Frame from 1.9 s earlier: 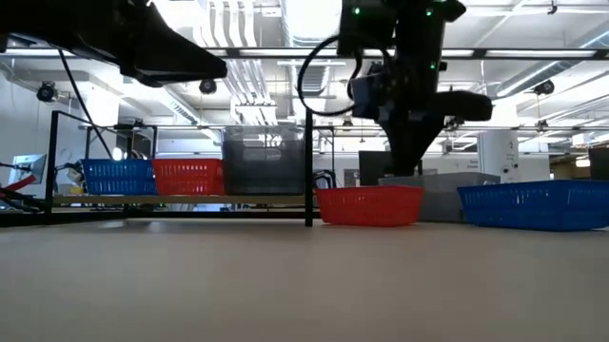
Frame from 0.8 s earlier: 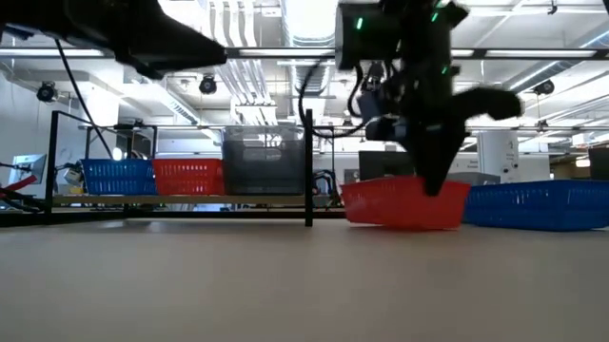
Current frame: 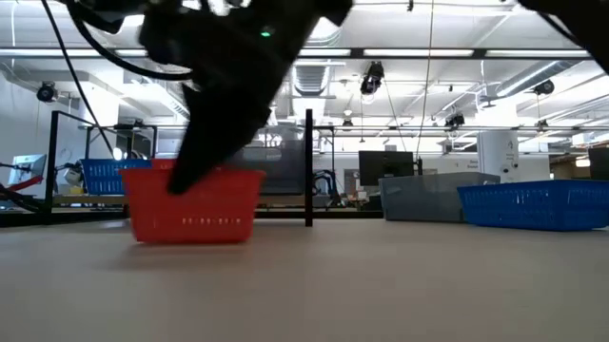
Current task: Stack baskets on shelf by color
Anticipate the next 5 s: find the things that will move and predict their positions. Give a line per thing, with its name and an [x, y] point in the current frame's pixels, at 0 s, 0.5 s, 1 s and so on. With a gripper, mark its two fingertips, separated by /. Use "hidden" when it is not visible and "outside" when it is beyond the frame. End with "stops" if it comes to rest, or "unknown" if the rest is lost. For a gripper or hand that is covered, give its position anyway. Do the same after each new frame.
red slotted basket: [192, 204] [187, 205] [187, 205] [191, 205] [207, 205] [207, 205] [174, 181] [137, 143] [169, 141] [194, 144] [191, 168]
robot's left gripper: [182, 5]/outside [160, 1]/outside [187, 80]/[171, 70] [180, 192]/[159, 190] [196, 143]/[184, 141] [197, 191]/[181, 198] [189, 189]/[189, 190] [125, 77]/[125, 77] [206, 98]/[206, 98] [197, 125]/[197, 125] [195, 144]/[194, 145]
robot's right gripper: [170, 177]/[171, 177] [233, 152]/[232, 153] [373, 156]/[373, 156] [406, 170]/[405, 171] [412, 185]/[411, 185] [410, 187]/[409, 186] [408, 183]/[407, 183] [400, 169]/[398, 168] [397, 159]/[395, 159] stops

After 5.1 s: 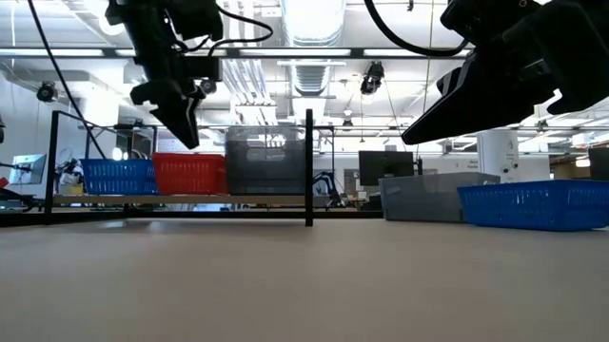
red slotted basket: hidden hidden hidden hidden hidden hidden hidden [396, 55] [214, 135] [140, 197] [140, 206]
robot's left gripper: [194, 146]/[191, 147] [209, 122]/[207, 123] [252, 78]/[245, 72] [246, 72]/[237, 62] [244, 77]/[235, 67] [244, 77]/[234, 68] [244, 77]/[234, 68] [224, 63]/[209, 52] [167, 23]/[142, 5] [102, 147]/[63, 141] [140, 183]/[118, 183]
robot's right gripper: [396, 154]/[394, 154] [396, 154]/[394, 154] [454, 153]/[453, 153] outside outside outside outside [402, 73]/[402, 73] [214, 134]/[214, 134] [143, 176]/[146, 176] [211, 167]/[219, 164]

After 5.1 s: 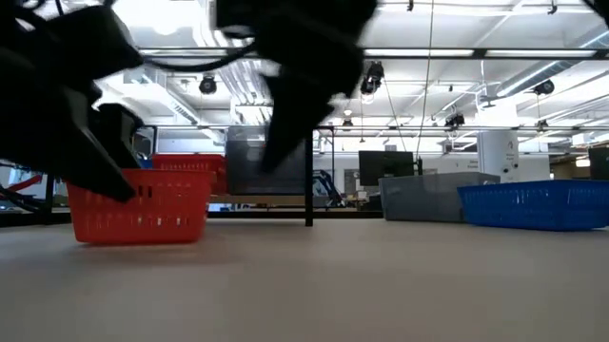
red slotted basket: [140, 206] [146, 193] [173, 132] [191, 114] [191, 140] [191, 152] [192, 160] [194, 169] stops
robot's left gripper: [148, 195]/[130, 198] [149, 203]/[148, 203] [164, 68]/[164, 68] [200, 117]/[200, 117] [192, 137]/[192, 137] [193, 155]/[193, 155] [199, 140]/[198, 141] [196, 125]/[193, 127] [221, 50]/[212, 48] [283, 24]/[268, 16] outside
robot's right gripper: [253, 174]/[257, 169] [422, 144]/[424, 143] [441, 175]/[442, 173] [437, 170]/[438, 168] [436, 169]/[437, 168] [432, 165]/[433, 164] [432, 165]/[433, 163] [450, 162]/[450, 161] outside outside outside

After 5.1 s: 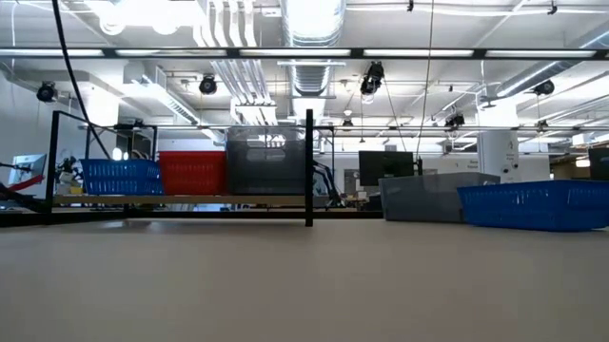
blue slotted basket: hidden [259, 139] [213, 158] [137, 191] [107, 204] [107, 204] [109, 194] [121, 145] [132, 96] [134, 96] [129, 129]
robot's left gripper: outside outside outside outside outside outside [102, 169]/[83, 162] [93, 198]/[90, 198] [88, 56]/[88, 56] [108, 100]/[108, 100] [107, 135]/[107, 135]
robot's right gripper: outside [592, 220]/[592, 220] [101, 110]/[101, 110] [88, 156]/[96, 157] [207, 110]/[218, 107] [491, 53]/[483, 61] [510, 54]/[502, 61] [510, 57]/[502, 64] [511, 67]/[503, 73] [513, 73]/[504, 79] [513, 72]/[504, 78]

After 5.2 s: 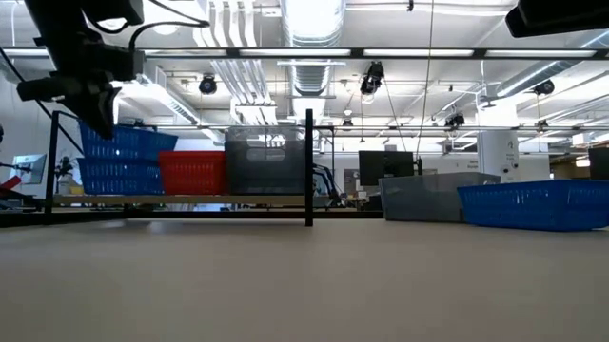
blue slotted basket: [127, 143] [125, 147] [120, 158] [120, 167] [120, 170] [121, 173] stops
gray translucent bin: [439, 198] [439, 198] [439, 198] [439, 198] [439, 198] [439, 198] [439, 198] [439, 198] [439, 198] [439, 198] [455, 197]
robot's left gripper: [108, 136]/[108, 136] [113, 136]/[113, 136] [118, 132]/[111, 136] [131, 110]/[126, 114] [106, 140]/[105, 140] [105, 162]/[105, 162] [105, 153]/[105, 153] [144, 107]/[144, 107] outside outside outside
robot's right gripper: [512, 71]/[504, 77] [512, 69]/[504, 76] [512, 66]/[503, 74] [512, 66]/[503, 73] [512, 66]/[503, 73] [512, 65]/[503, 73] [516, 69]/[506, 77] outside/[605, 115] [470, 130]/[472, 126] [444, 167]/[452, 166] [451, 197]/[454, 195]

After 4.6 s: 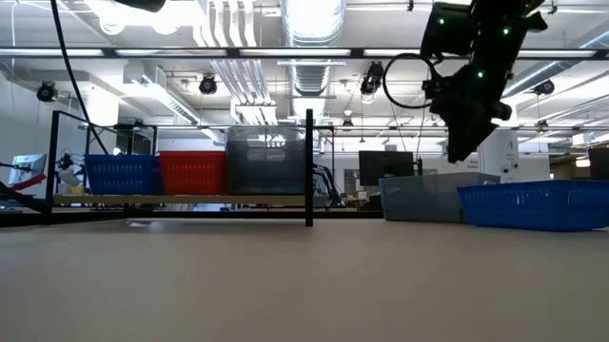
gray translucent bin: [439, 198] [461, 197] [427, 140] [475, 144] [333, 173] [262, 186] [254, 188] [254, 188] [254, 188] [253, 175] [249, 112]
robot's left gripper: outside outside outside outside outside outside outside [292, 19]/[296, 4] [302, 140]/[323, 134] [295, 179]/[305, 180] [210, 155]/[210, 155]
robot's right gripper: [443, 174]/[451, 173] [448, 199]/[450, 198] [409, 128]/[409, 128] [500, 73]/[500, 73] [277, 150]/[277, 151] [231, 43]/[249, 58] outside/[570, 64] outside outside stops

